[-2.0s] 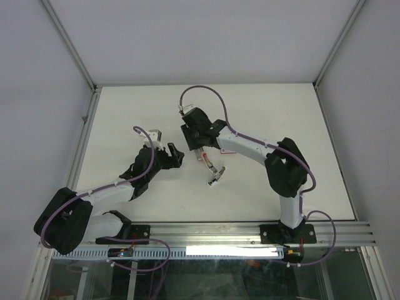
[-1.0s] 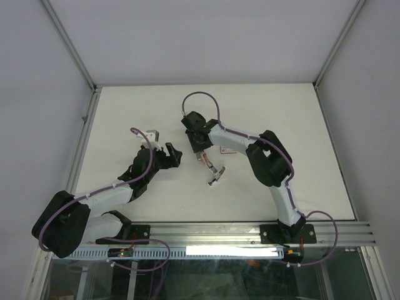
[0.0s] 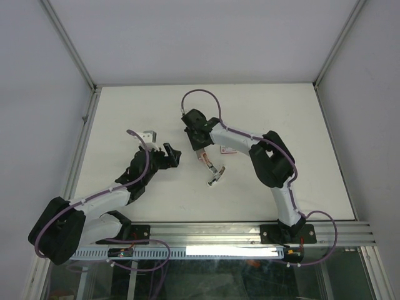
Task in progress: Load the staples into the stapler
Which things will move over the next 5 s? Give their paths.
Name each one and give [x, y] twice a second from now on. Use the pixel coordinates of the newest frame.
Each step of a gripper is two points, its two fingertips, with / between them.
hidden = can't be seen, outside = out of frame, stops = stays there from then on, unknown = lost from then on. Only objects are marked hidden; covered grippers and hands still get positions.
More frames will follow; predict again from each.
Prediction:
small staple strip: [211, 166] [211, 166] hidden hidden hidden hidden hidden [204, 180] [203, 186] [198, 210] [201, 217]
robot's left gripper: [164, 152]/[180, 152] [163, 152]/[176, 150] [159, 162]/[173, 157] [159, 165]/[173, 160] [159, 165]/[173, 160] [159, 165]/[173, 160] [162, 166]/[176, 163] [185, 171]/[193, 175] [197, 181]/[200, 185] [200, 183]/[202, 184] [188, 174]/[197, 173]
robot's right gripper: [196, 147]/[199, 147] [195, 148]/[197, 147] [205, 191]/[207, 189] [201, 195]/[204, 192] [201, 196]/[205, 192] [204, 196]/[207, 193] [206, 194]/[207, 193] [207, 181]/[207, 180] [204, 187]/[204, 186] [204, 187]/[204, 187] [205, 189]/[209, 185]

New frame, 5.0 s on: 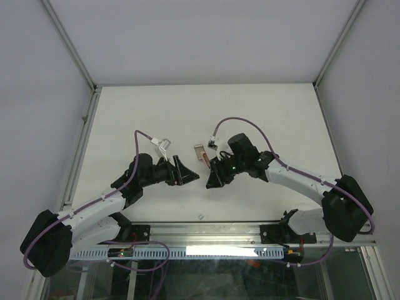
small staple strip: [201, 217] [201, 217] hidden hidden hidden hidden [206, 179] stops
robot's left gripper: [189, 175]/[198, 175] [186, 176]/[197, 178] [197, 208]/[206, 215] [196, 212]/[204, 219] [199, 215]/[204, 219] [200, 215]/[202, 216] [204, 180]/[206, 180] stops
robot's right gripper: [206, 187]/[209, 184] [208, 197]/[214, 192] [219, 177]/[226, 174] [221, 174]/[229, 171] [223, 174]/[230, 172] [223, 172]/[231, 170] [217, 166]/[224, 165] [213, 167]/[215, 166] [207, 175]/[207, 173] stops

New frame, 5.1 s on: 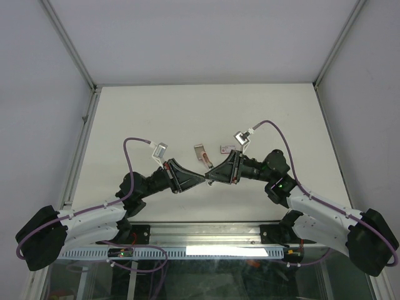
small staple strip: [206, 178] [206, 177] [209, 173] [218, 169] [221, 171] [223, 171] [224, 172] hidden hidden hidden hidden
robot's left gripper: [205, 176]/[205, 177] [205, 176]/[205, 177] [200, 173]/[205, 179] [199, 185]/[212, 188] [203, 180]/[218, 185] [212, 185]/[227, 193] [212, 185]/[227, 194] [174, 161]/[190, 162] [166, 160]/[183, 162] stops
robot's right gripper: [205, 176]/[205, 175] [205, 175]/[205, 175] [208, 167]/[209, 167] [221, 169]/[222, 168] [223, 169]/[224, 169] [225, 169]/[226, 169] [226, 172]/[227, 172] [221, 179]/[222, 179] stops

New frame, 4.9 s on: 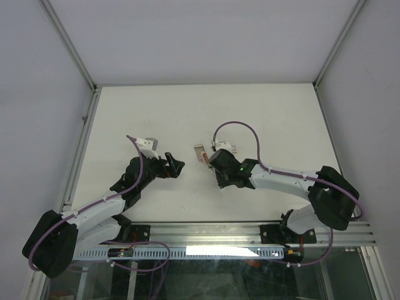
robot's left gripper: [166, 160]/[183, 162] [166, 160]/[183, 162] [166, 160]/[183, 162] [166, 160]/[183, 162] [166, 160]/[183, 162] [166, 160]/[183, 162] [166, 160]/[183, 162] [166, 160]/[183, 162] [191, 162]/[206, 169] [204, 158]/[219, 164] [211, 160]/[225, 166]
robot's right gripper: [220, 180]/[221, 180] [219, 181]/[221, 181] [218, 182]/[223, 180] [219, 179]/[220, 179] [219, 181]/[219, 181] [218, 178]/[219, 178] [218, 182]/[219, 182] [217, 181]/[221, 180] [224, 187]/[232, 186] [221, 191]/[227, 189] [218, 192]/[224, 191]

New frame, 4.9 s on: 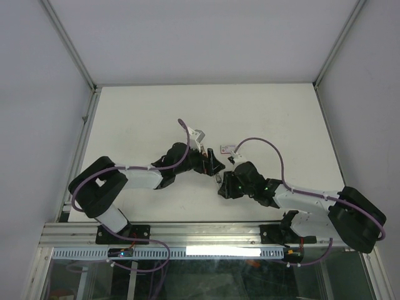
robot's left gripper: [210, 160]/[225, 166] [216, 162]/[229, 169] [214, 168]/[226, 174] [213, 168]/[225, 175] [212, 166]/[225, 174] [212, 165]/[224, 174] [212, 167]/[224, 176] [210, 168]/[224, 178] [206, 161]/[220, 167] [211, 163]/[222, 168] [213, 168]/[219, 171]
robot's right gripper: [219, 192]/[224, 191] [218, 191]/[223, 190] [217, 191]/[222, 190] [217, 191]/[222, 190] [217, 191]/[221, 190] [217, 191]/[221, 190] [217, 191]/[221, 190] [216, 192]/[222, 191] [220, 187]/[231, 184] [216, 187]/[226, 184] [217, 186]/[221, 184]

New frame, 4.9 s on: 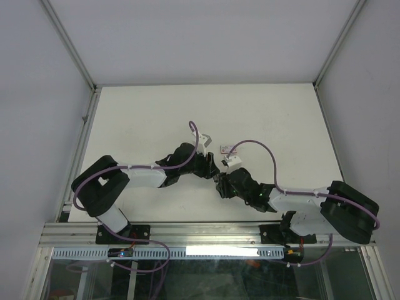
small white stapler: [217, 179] [216, 179] [216, 179] hidden [216, 181] [216, 181] [215, 181] [209, 180] [204, 181] stops
robot's left gripper: [212, 168]/[219, 171] [214, 168]/[218, 170] [215, 169]/[219, 172] [204, 170]/[218, 179] [197, 169]/[214, 181] [183, 165]/[198, 166] [183, 168]/[197, 167] [192, 173]/[201, 169] [198, 174]/[203, 171] [200, 179]/[206, 175] [201, 178]/[204, 176]
robot's right gripper: [217, 187]/[222, 185] [216, 185]/[220, 183] [216, 185]/[220, 183] [216, 185]/[219, 183] [213, 191]/[223, 185] [213, 187]/[224, 181] [214, 183]/[216, 181] [205, 181]/[208, 179] [203, 184]/[205, 181] [202, 182]/[204, 179] [200, 183]/[204, 178]

